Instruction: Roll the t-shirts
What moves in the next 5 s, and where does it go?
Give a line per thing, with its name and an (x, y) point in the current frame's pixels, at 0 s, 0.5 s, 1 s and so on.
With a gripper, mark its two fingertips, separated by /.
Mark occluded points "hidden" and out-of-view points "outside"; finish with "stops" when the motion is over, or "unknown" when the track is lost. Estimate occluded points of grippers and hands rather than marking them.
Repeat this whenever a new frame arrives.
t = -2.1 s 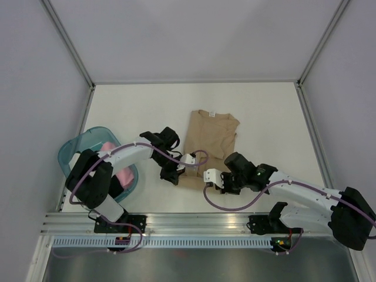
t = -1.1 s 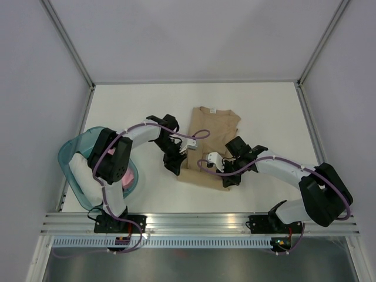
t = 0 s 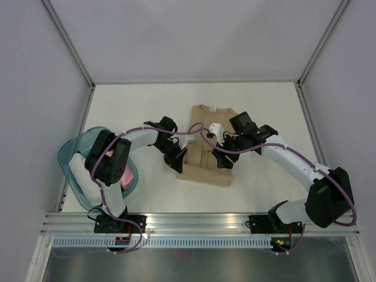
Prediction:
tan t-shirt: (209, 146) (209, 145) (209, 147) (207, 153) (208, 150) (209, 148) (210, 148) (210, 145) (208, 145) (205, 149) (201, 154)
robot's left gripper: (182, 172)/(182, 172) (180, 170)/(180, 170) (178, 173)/(178, 173) (176, 177)/(176, 177) (175, 168)/(177, 171) (182, 163)/(181, 177) (183, 166)/(181, 176) (182, 168)/(182, 168) (180, 170)/(180, 170) (179, 171)/(179, 171) (171, 182)/(171, 182)
robot's right gripper: (218, 166)/(222, 155) (219, 182)/(230, 176) (220, 183)/(220, 183) (222, 187)/(222, 187) (224, 182)/(224, 182) (225, 181)/(225, 181) (225, 181)/(225, 181) (229, 167)/(234, 167) (219, 172)/(227, 155) (223, 187)/(225, 175) (220, 185)/(220, 185)

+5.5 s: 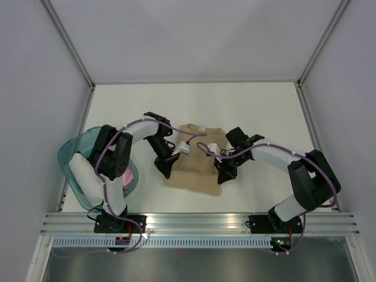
robot's left gripper: (169, 178)/(169, 178) (170, 175)/(170, 178) (172, 169)/(173, 172) (173, 144)/(174, 153) (167, 176)/(165, 187) (171, 176)/(168, 186) (171, 176)/(171, 176) (166, 178)/(166, 178) (164, 180)/(164, 180) (167, 176)/(167, 176) (170, 170)/(170, 170)
robot's right gripper: (218, 182)/(218, 182) (218, 182)/(220, 177) (215, 169)/(220, 162) (212, 170)/(217, 158) (213, 200)/(214, 187) (213, 200)/(214, 188) (218, 183)/(218, 183) (216, 188)/(216, 188) (212, 183)/(212, 183) (215, 184)/(215, 184) (218, 176)/(218, 176)

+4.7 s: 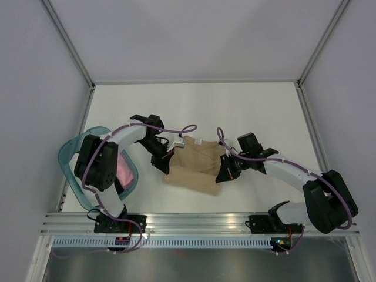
tan t-shirt: (195, 166) (196, 164) (197, 162) (198, 161) (198, 160) (198, 158) (198, 156) (198, 155) (195, 156) stops
robot's left gripper: (169, 173)/(169, 173) (170, 170)/(170, 170) (171, 152)/(173, 159) (178, 170)/(175, 185) (175, 173)/(173, 181) (173, 173)/(173, 173) (173, 168)/(173, 168) (174, 169)/(174, 169) (172, 171)/(172, 171) (169, 167)/(169, 182) (169, 168)/(169, 168)
robot's right gripper: (216, 180)/(216, 180) (218, 175)/(218, 175) (218, 174)/(218, 174) (218, 172)/(218, 172) (218, 172)/(219, 171) (221, 157)/(229, 152) (215, 189)/(217, 173) (213, 185)/(218, 170) (214, 177)/(214, 177) stops

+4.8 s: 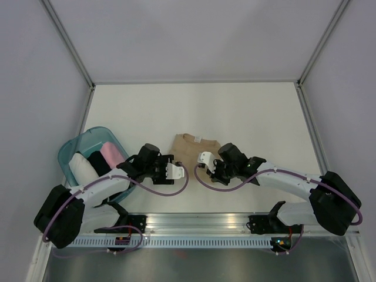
tan t-shirt: (194, 157) (193, 161) (190, 168) (191, 169) (192, 167) (191, 170) (190, 171) (190, 167) (189, 167) (189, 164) (188, 162)
robot's left gripper: (169, 163)/(169, 177) (167, 166)/(167, 166) (163, 168)/(163, 168) (167, 159)/(166, 174) (172, 162)/(172, 162) (166, 172)/(166, 172) (169, 168)/(169, 168) (169, 165)/(169, 165) (167, 163)/(169, 164) (163, 154)/(167, 157) (157, 140)/(161, 144)
robot's right gripper: (212, 179)/(212, 179) (210, 180)/(210, 180) (208, 185)/(208, 185) (211, 180)/(211, 180) (212, 179)/(212, 179) (212, 183)/(212, 183) (216, 171)/(219, 172) (216, 162)/(221, 159) (205, 163)/(205, 163) stops

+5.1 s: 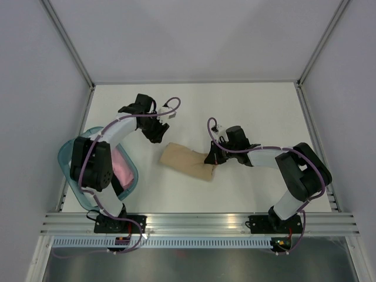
tan t-shirt: (188, 162) (190, 161) (192, 158) (193, 156) (189, 163) (188, 163) (190, 159) (192, 159) (190, 161) (184, 166) (184, 167)
robot's left gripper: (157, 135)/(162, 141) (174, 157)/(168, 176) (176, 156)/(173, 164) (178, 154)/(178, 154) (175, 161)/(175, 161) (175, 162)/(175, 162) (173, 154)/(171, 171) (176, 148)/(174, 167) (179, 154)/(178, 156) (165, 156)/(163, 173) (178, 152)/(176, 172)
robot's right gripper: (205, 161)/(205, 161) (205, 160)/(205, 160) (205, 158)/(205, 158) (213, 152)/(218, 142) (203, 182)/(205, 169) (204, 182)/(206, 169) (205, 171)/(205, 171) (208, 172)/(208, 172) (210, 178)/(210, 178) (203, 177)/(203, 177) (201, 175)/(201, 175)

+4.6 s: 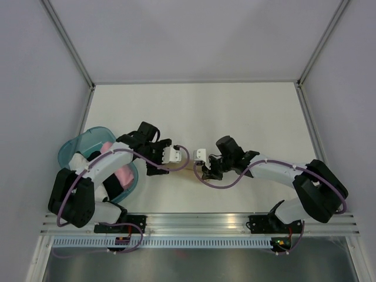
tan t-shirt: (184, 166) (184, 167) (184, 167) (184, 167) (182, 162) (172, 153) (163, 148) (152, 137) (127, 127) (93, 139) (89, 157)
robot's left gripper: (165, 155)/(163, 173) (180, 153)/(178, 172) (186, 157)/(183, 175) (185, 162)/(183, 170) (181, 159)/(183, 166) (170, 152)/(175, 156) (161, 149)/(167, 151) (152, 138)/(158, 139) (121, 127)/(128, 126) (81, 144)/(90, 140) (81, 162)/(88, 157)
robot's right gripper: (202, 177)/(202, 177) (201, 175)/(201, 175) (203, 177)/(203, 174) (213, 179)/(213, 167) (217, 163)/(221, 151) (218, 155)/(225, 144) (213, 150)/(221, 141) (207, 148)/(215, 139) (191, 141)/(198, 132) (186, 142)/(192, 132) (190, 147)/(195, 137)

